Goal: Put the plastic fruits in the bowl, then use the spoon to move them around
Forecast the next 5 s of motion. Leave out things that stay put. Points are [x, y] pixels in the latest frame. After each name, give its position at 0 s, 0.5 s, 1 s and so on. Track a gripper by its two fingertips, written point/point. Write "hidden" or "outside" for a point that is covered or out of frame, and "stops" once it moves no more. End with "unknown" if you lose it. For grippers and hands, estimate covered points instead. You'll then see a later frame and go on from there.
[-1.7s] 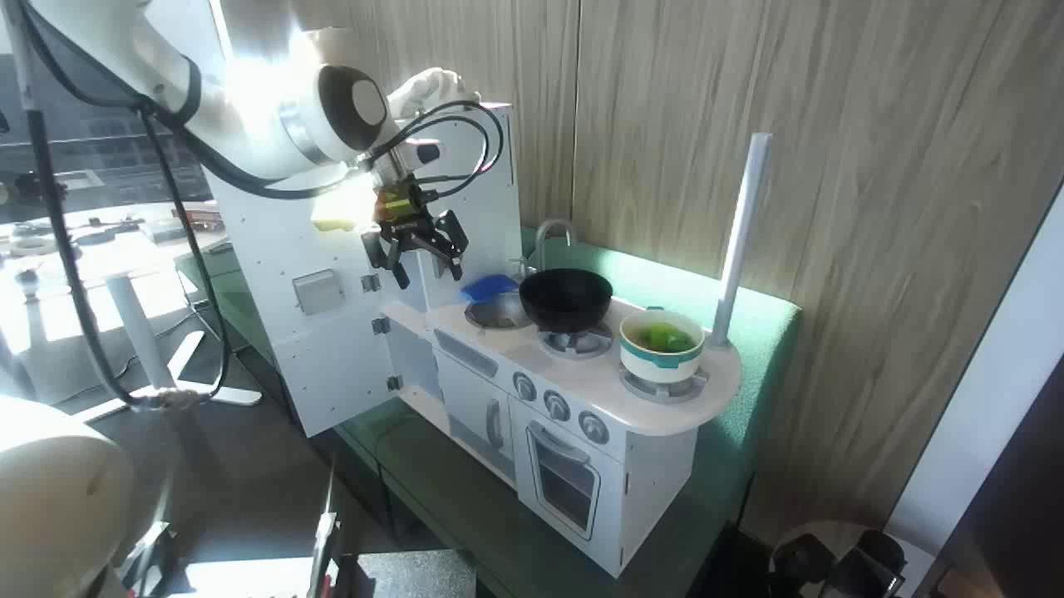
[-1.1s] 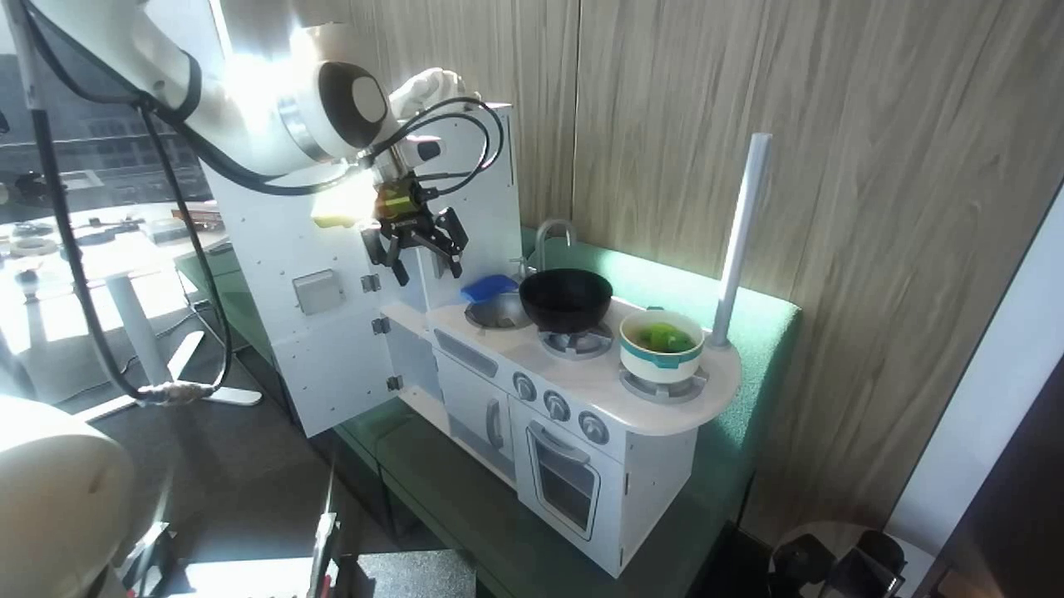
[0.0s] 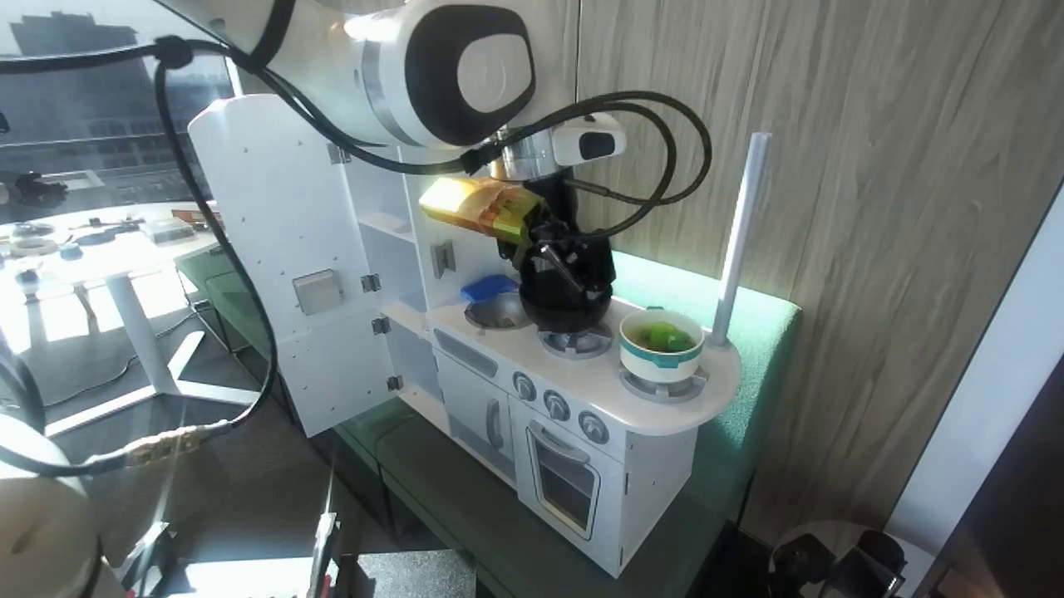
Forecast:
gripper: [589, 311]/[533, 292] [653, 310]/[597, 288] [658, 321]/[601, 299] [697, 306]/[634, 288] [707, 319]/[647, 297] [732, 366]/[673, 337] [742, 349]/[685, 324] [736, 360]/[680, 334] [723, 365]/[691, 351] [703, 359]/[699, 358] [697, 353]/[693, 351]

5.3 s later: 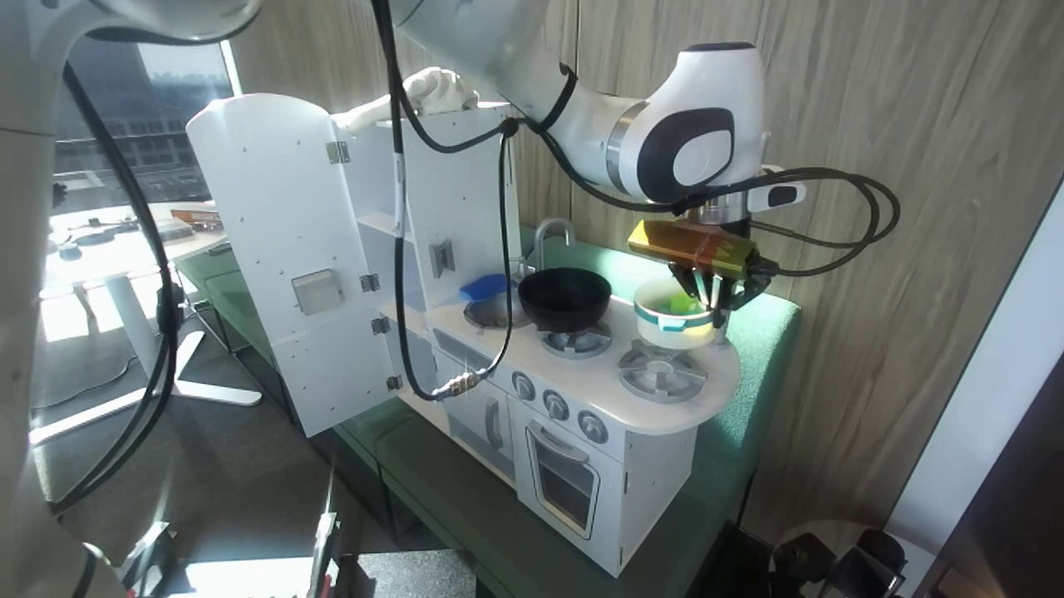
white bowl with teal stripe: [675, 314] [664, 281] [653, 247] [641, 217] [612, 228] [598, 239] [589, 235] [580, 230] [575, 229] stops
green plastic fruit: [682, 306] hidden hidden hidden hidden hidden hidden hidden [538, 293] [554, 296] [570, 299]
orange plastic fruit: [663, 307] hidden hidden hidden hidden hidden hidden hidden hidden hidden [555, 307]
gripper: [718, 326]/[714, 325] [725, 268]/[722, 268] [705, 209]/[702, 211] [665, 189]/[663, 191] [632, 200]/[630, 202] [610, 211]/[609, 213] [603, 210]/[602, 212] [584, 204]/[583, 206] [572, 204]/[572, 207] [567, 197]/[567, 199] [575, 211]/[574, 213]

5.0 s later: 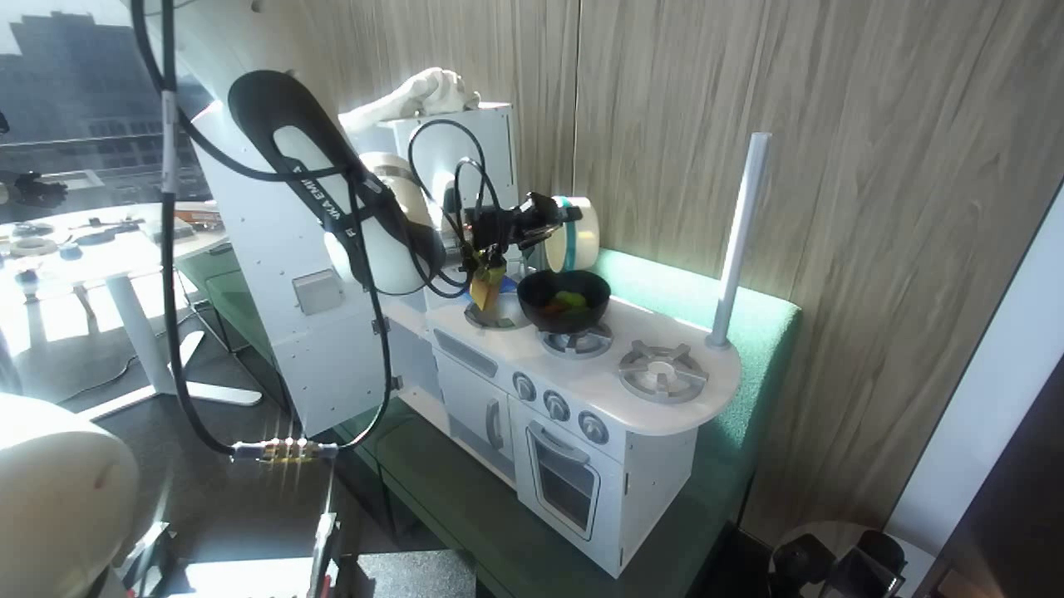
white bowl with teal stripe: [572, 234] [598, 219] [623, 261] [599, 288] [619, 299] [643, 314] [661, 332] [663, 344] stops
gripper: [575, 211]/[574, 213] [618, 187]/[616, 189] [660, 262]/[657, 263] [627, 285]/[624, 284] [648, 309]/[646, 307] [673, 325]/[671, 323] [689, 346]/[687, 345] [700, 357]/[685, 348] [729, 336]/[689, 318] [680, 263]/[633, 262] [587, 239]/[544, 253]

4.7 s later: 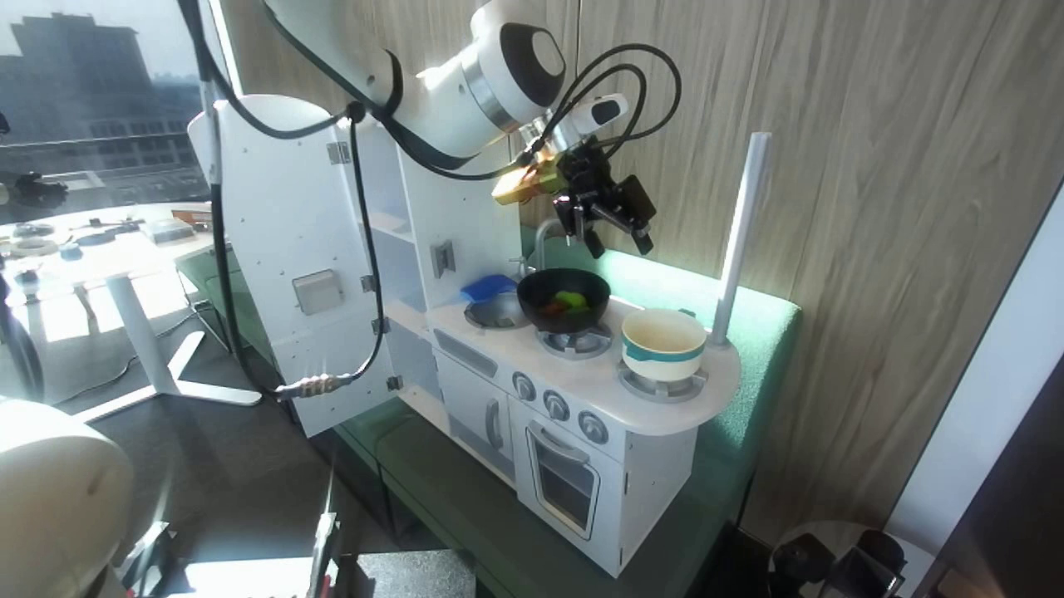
gripper: [648, 250]/[603, 255] [555, 240]/[515, 252] [514, 242]/[475, 248] [488, 260]/[451, 252] [451, 287]/[423, 260] [447, 311]/[432, 277] [460, 324]/[450, 290] [470, 327]/[464, 294] [473, 334]/[469, 302] [471, 329]/[468, 312] [471, 323]/[470, 321]

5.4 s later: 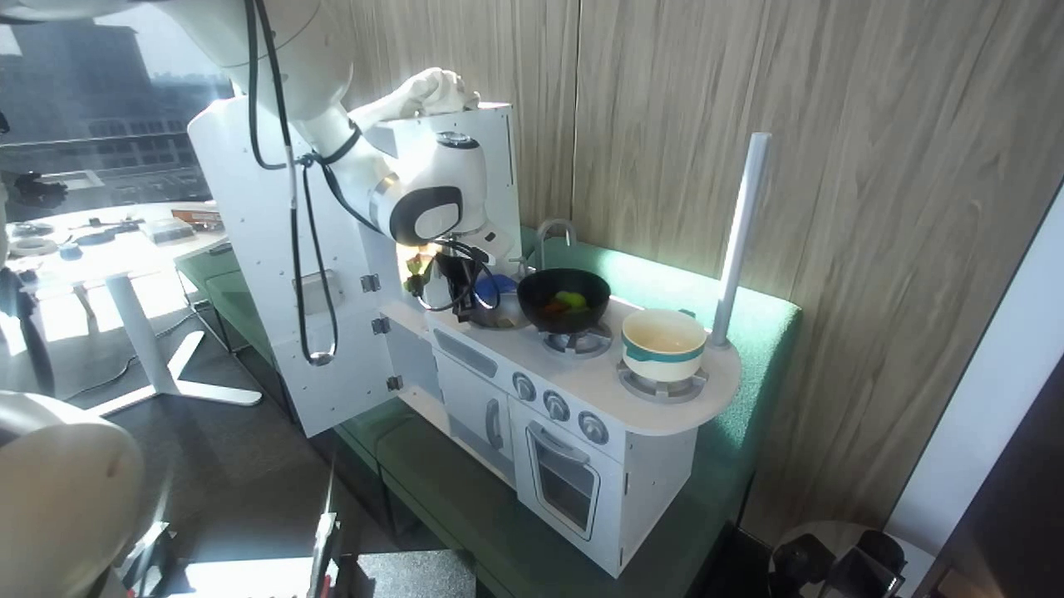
black bowl: [564, 301] [564, 301] [564, 301] [564, 301] [564, 301] [564, 301] [562, 300] [552, 298] [524, 302] [515, 301] [522, 295]
green plastic fruit: [570, 299] [570, 299] [570, 299] [570, 299] [572, 299] [582, 296] [590, 294] hidden hidden [501, 294] [508, 289]
metal spoon: [484, 319] [462, 292] [474, 262] [522, 273] [543, 291] [554, 291] [563, 291] [559, 294] [545, 288] stops
gripper: [463, 320]/[462, 318] [442, 291]/[441, 289] [453, 255]/[452, 252] [493, 257]/[492, 254] [505, 271]/[505, 267] [514, 281]/[514, 278] [540, 290]/[540, 288] [511, 297]/[511, 295] [496, 291]/[496, 288] [518, 295]/[518, 293] [521, 297]/[521, 294]

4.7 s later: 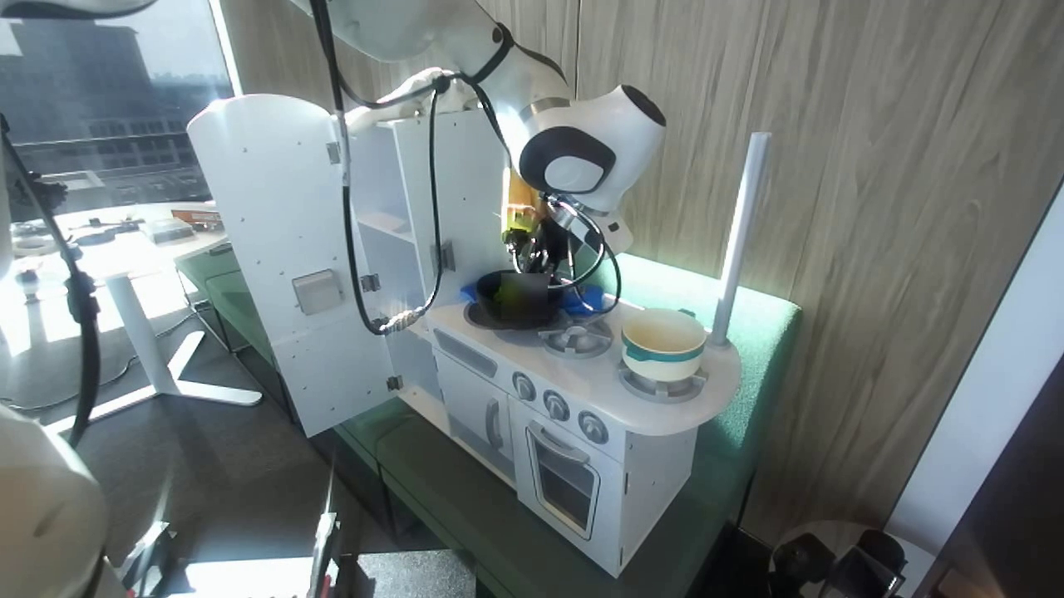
black bowl: [520, 297] [525, 294] [550, 292] [555, 297] [559, 301] [564, 304] stops
green plastic fruit: [507, 289] [509, 289] hidden hidden hidden [569, 302] [566, 300] [566, 299] [571, 299] stops
metal spoon: [544, 287] [546, 289] [562, 287] [565, 287] [568, 287] [570, 287] [558, 275] [541, 270] [549, 279] [552, 282] [543, 283]
gripper: [521, 296]/[521, 294] [525, 300]/[525, 298] [539, 304]/[539, 301] [547, 302]/[547, 300] [553, 296]/[553, 294] [560, 291]/[559, 288] [548, 273]/[547, 271] [530, 264]/[529, 262] [527, 285]/[527, 283] [541, 280]/[540, 278] [520, 270]/[519, 268]

